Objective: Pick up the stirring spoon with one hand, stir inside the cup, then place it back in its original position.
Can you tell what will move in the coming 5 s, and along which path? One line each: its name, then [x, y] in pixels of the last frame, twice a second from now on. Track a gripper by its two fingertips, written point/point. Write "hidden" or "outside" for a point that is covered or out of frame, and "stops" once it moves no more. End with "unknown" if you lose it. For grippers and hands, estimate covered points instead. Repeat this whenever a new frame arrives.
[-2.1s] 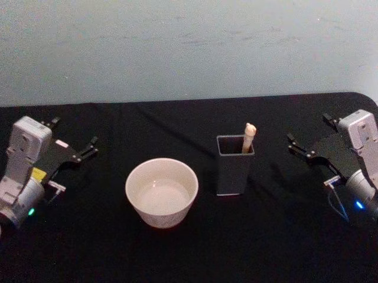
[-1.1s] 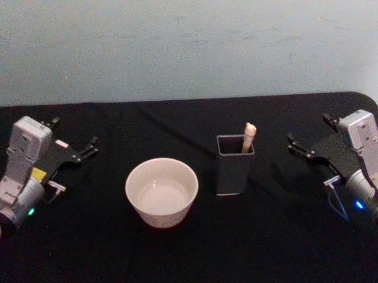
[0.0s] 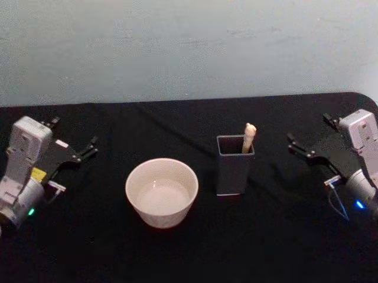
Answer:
metal spoon with cream handle: [243, 156] [243, 156] [243, 156] [243, 156] [243, 156] [243, 156] [244, 150] [248, 121] [252, 92] [216, 100] [188, 116]
robot's right gripper: [292, 137]/[326, 118] [280, 146]/[311, 127] [253, 151]/[280, 130] [231, 140]/[258, 121] [230, 138]/[256, 119] [234, 134]/[251, 122] [241, 131]/[247, 126] [245, 101]/[251, 97] [255, 59]/[262, 54] [225, 60]/[231, 55] [174, 92]/[180, 85]

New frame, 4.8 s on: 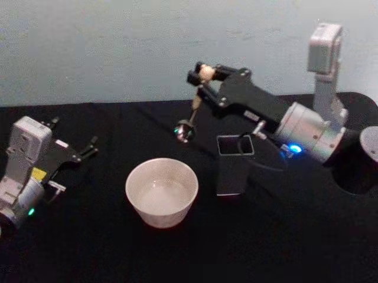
metal spoon with cream handle: [195, 106] [178, 132] [161, 159] [166, 162] [170, 164] [169, 179] [167, 181] [168, 173] [168, 167] [163, 171] [159, 175]
robot's right gripper: [192, 75]/[198, 69] [159, 115]/[164, 108] [151, 136]/[155, 129] [148, 143]/[152, 136] [157, 142]/[162, 135] [165, 159]/[169, 151] [142, 162]/[146, 154] [149, 143]/[153, 136] [161, 144]/[165, 137] [169, 153]/[173, 145] [151, 163]/[155, 155]

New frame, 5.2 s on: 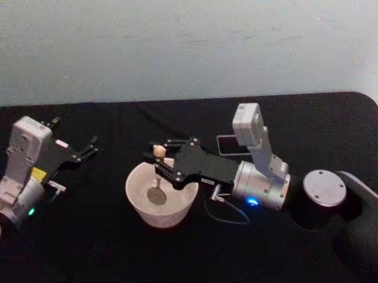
metal spoon with cream handle: [158, 177] [166, 177] [173, 177] [181, 177] [160, 187] [159, 168] [163, 163] [171, 164] [167, 183] [154, 177] [159, 166]
robot's right gripper: [148, 155]/[152, 147] [156, 139]/[160, 132] [164, 137]/[169, 130] [171, 155]/[175, 148] [150, 168]/[154, 159] [146, 145]/[150, 138] [154, 141]/[158, 133] [164, 141]/[168, 134] [159, 165]/[163, 157] [139, 159]/[143, 151] [148, 143]/[153, 135]

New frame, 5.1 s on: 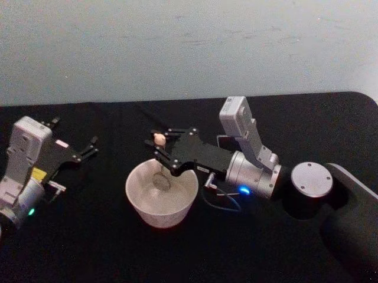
metal spoon with cream handle: [161, 163] [162, 164] [179, 131] [211, 102] [242, 105] [242, 123] [237, 140] [237, 151] [237, 156] stops
robot's right gripper: [149, 142]/[154, 135] [152, 142]/[156, 134] [168, 105]/[174, 97] [210, 67]/[216, 60] [241, 77]/[247, 71] [240, 94]/[246, 89] [232, 114]/[238, 109] [234, 126]/[240, 122] [234, 131]/[241, 127] [234, 133]/[240, 129] [229, 135]/[243, 126]

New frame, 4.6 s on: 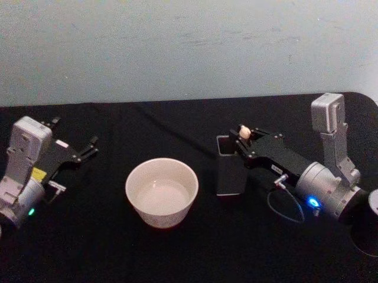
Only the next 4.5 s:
robot's right gripper: [234, 133]/[240, 129] [228, 135]/[244, 125] [222, 139]/[251, 122] [264, 81]/[299, 67] [269, 127]/[302, 113] [267, 134]/[299, 120] stops

